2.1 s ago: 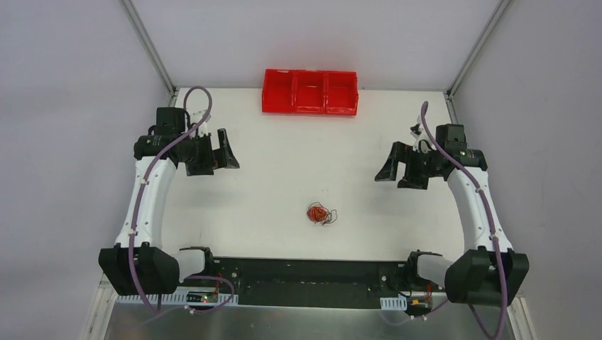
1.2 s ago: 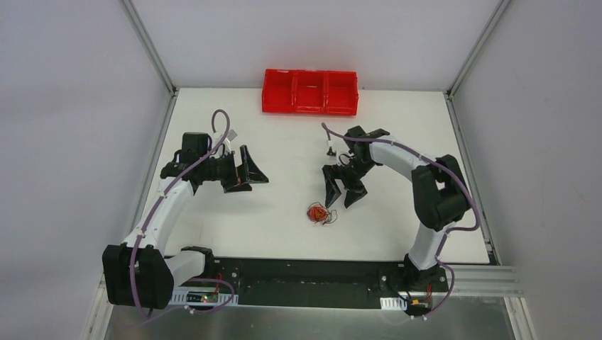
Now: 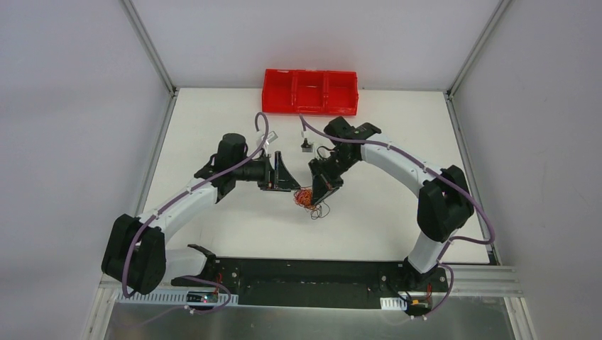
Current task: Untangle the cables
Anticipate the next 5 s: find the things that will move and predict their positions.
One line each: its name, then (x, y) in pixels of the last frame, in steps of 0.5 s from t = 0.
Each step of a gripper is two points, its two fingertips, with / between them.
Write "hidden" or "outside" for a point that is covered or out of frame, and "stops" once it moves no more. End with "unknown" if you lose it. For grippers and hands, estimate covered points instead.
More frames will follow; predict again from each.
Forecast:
orange cable: (305, 198) (304, 197) (312, 196) (339, 193) (345, 194) (336, 200) stops
dark brown cable: (315, 206) (315, 205) (324, 203) (349, 200) (351, 202) (345, 202) stops
thin pink cable: (303, 197) (301, 196) (299, 191) (284, 160) (273, 145) (291, 166) (306, 174) (307, 171) (325, 174) (318, 179) (313, 178)
thin pink cable: (303, 197) (301, 196) (301, 192) (293, 167) (286, 155) (298, 173) (310, 181) (316, 178) (326, 180) (320, 183) (318, 183)
robot's left gripper: (291, 187)/(300, 186) (299, 187)/(301, 187) (293, 188)/(294, 188) (271, 146)/(272, 146) (242, 114)/(243, 114) (277, 144)/(277, 144) (299, 158)/(299, 158) (282, 150)/(283, 149) (260, 139)/(264, 136) (305, 164)/(312, 165) (310, 167)/(310, 167)
robot's right gripper: (312, 204)/(312, 204) (311, 201)/(312, 201) (318, 200)/(318, 200) (349, 196)/(349, 196) (360, 199)/(361, 199) (342, 170)/(355, 169) (307, 166)/(318, 164) (319, 168)/(319, 168) (334, 166)/(334, 166) (317, 174)/(317, 174) (314, 173)/(314, 173)

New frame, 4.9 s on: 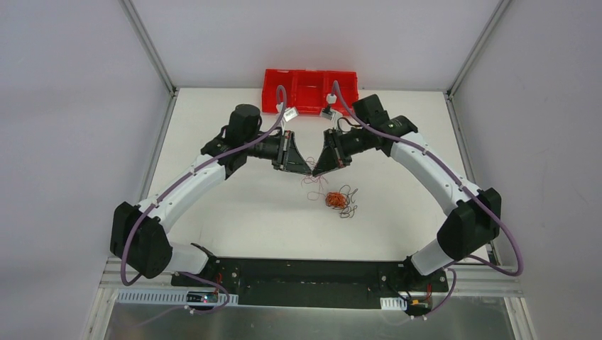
orange cable: (336, 200) (336, 200) (332, 197) (323, 193) (315, 189) stops
dark brown cable: (345, 202) (345, 202) (341, 199) (333, 195) (325, 192) stops
thin pink cable: (314, 180) (307, 164) (295, 152) (284, 155) (277, 159) (292, 164) (292, 158) (280, 155) (280, 160) (284, 162) (286, 163)
thin pink cable: (318, 185) (316, 173) (311, 166) (297, 168) (287, 171) (297, 175) (299, 169) (291, 167) (289, 168) (290, 170) (292, 171)
robot's left gripper: (312, 169)/(312, 169) (298, 144)/(299, 144) (273, 127)/(273, 127) (232, 127)/(232, 127) (260, 136)/(261, 136) (286, 142)/(286, 142) (295, 137)/(295, 137) (261, 133)/(261, 133) (264, 141)/(264, 140) (275, 145)/(276, 144) (255, 137)/(260, 130)
robot's right gripper: (314, 174)/(314, 174) (329, 171)/(329, 171) (354, 166)/(354, 166) (379, 168)/(379, 168) (347, 162)/(362, 159) (306, 152)/(316, 145) (289, 162)/(289, 162) (298, 164)/(298, 164) (300, 167)/(308, 159) (274, 163)/(278, 158) (287, 166)/(287, 166)

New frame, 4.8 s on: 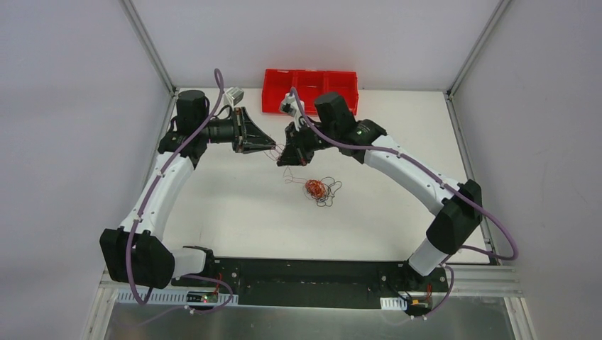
thin pink cable: (283, 162) (292, 163) (293, 166) (297, 171) (297, 171) (297, 171) (297, 173) (298, 174) (299, 176) (296, 172) (289, 161)
thin pink cable: (290, 171) (297, 172) (297, 174) (301, 177) (301, 177) (301, 177) (302, 177) (302, 179) (303, 180) (306, 179) (317, 179)
robot's left gripper: (274, 142)/(275, 140) (250, 144)/(261, 148) (284, 165)/(286, 167) (268, 152)/(271, 155) (295, 161)/(297, 168) (297, 159)/(300, 164) (294, 158)/(299, 164) (292, 153)/(297, 157) (289, 156)/(299, 162) (284, 153)/(285, 153) (272, 126)/(272, 127)
robot's right gripper: (278, 163)/(278, 163) (292, 169)/(292, 169) (290, 174)/(290, 174) (298, 178)/(298, 178) (297, 175)/(297, 175) (297, 176)/(297, 176) (298, 180)/(298, 180) (299, 181)/(299, 181) (299, 182)/(299, 182) (309, 178)/(309, 178) (326, 177)/(326, 177)

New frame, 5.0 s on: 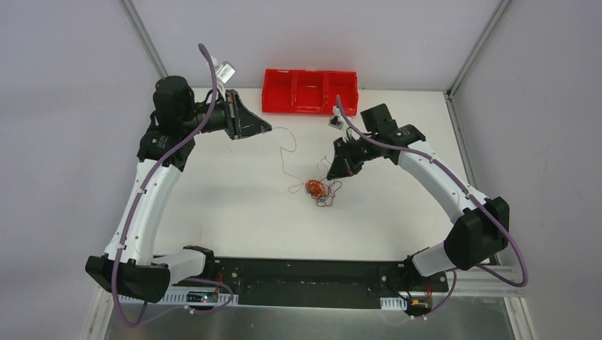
thin pink cable: (289, 161) (282, 118) (227, 56) (201, 87) (221, 50) (234, 44) (244, 46) (256, 37) (267, 48) (280, 79) (277, 93)
thin pink cable: (318, 178) (332, 188) (354, 190) (404, 180) (401, 179) (387, 168) (378, 159) (377, 159) (378, 160) (375, 153) (372, 142)
robot's left gripper: (271, 124)/(272, 125) (247, 40)/(248, 41) outside (169, 37)/(170, 37) (193, 6)/(194, 6) outside outside outside (261, 27)/(262, 27) (273, 51)/(274, 51) (275, 80)/(275, 80)
robot's right gripper: (328, 177)/(328, 177) (353, 183)/(353, 183) (378, 189)/(378, 189) (405, 165)/(405, 165) (393, 167)/(393, 167) (387, 144)/(387, 144) (380, 142)/(380, 142) (378, 141)/(378, 141) (377, 141)/(377, 141) (376, 134)/(376, 134) (375, 127)/(375, 127)

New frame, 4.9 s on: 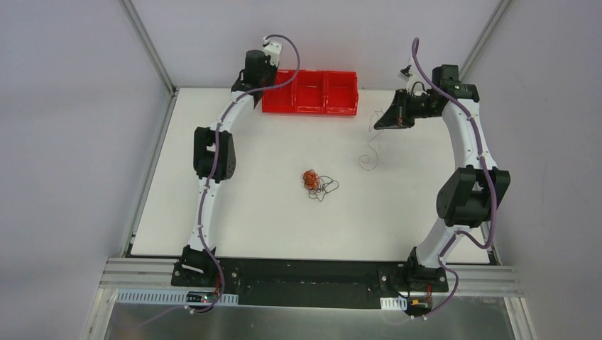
thin pink cable: (372, 144) (373, 137) (342, 121) (316, 111) (309, 125) (310, 133) (306, 139) (290, 103) (284, 94) stops
robot's left gripper: (272, 74)/(272, 75) (271, 78)/(282, 84) (243, 40)/(260, 49) (297, 115)/(303, 130) (292, 113)/(300, 132) (307, 127)/(307, 128) (304, 106)/(305, 106) (284, 78)/(285, 79) (277, 57)/(278, 58) (278, 69)/(278, 70) (269, 65)/(269, 65)
robot's right gripper: (375, 127)/(375, 127) (373, 116)/(373, 116) (346, 81)/(346, 81) (311, 84)/(311, 84) (302, 100)/(302, 100) (302, 103)/(302, 103) (304, 124)/(308, 127) (356, 97)/(363, 112) (364, 108)/(370, 123) stops

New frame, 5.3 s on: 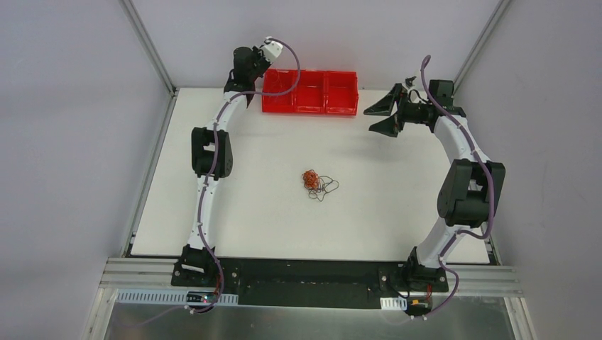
orange cable: (311, 179) (311, 179) (311, 179) (311, 179) (311, 179) (312, 180) (312, 182) (303, 186) (301, 186) (285, 184) (257, 181)
dark brown cable: (322, 187) (322, 187) (322, 187) (322, 187) (321, 187) (319, 188) (317, 189) (315, 192) (313, 192) (322, 193) (383, 179)
robot's left gripper: (264, 56)/(264, 56) (279, 81)/(280, 82) (270, 64)/(282, 74) (266, 111)/(285, 119) (286, 166)/(299, 163) (302, 177)/(310, 172) (306, 177)/(307, 176) (298, 180)/(298, 179) (297, 180)/(298, 180) (277, 176)/(278, 176) (241, 176)/(242, 175)
robot's right gripper: (365, 112)/(369, 127) (365, 113)/(369, 129) (364, 123)/(371, 137) (332, 165)/(345, 166) (320, 187)/(333, 184) (322, 198)/(329, 195) (328, 195)/(328, 195) (334, 192)/(344, 186) (325, 193)/(333, 187) (361, 196)/(361, 196) (415, 188)/(415, 188)

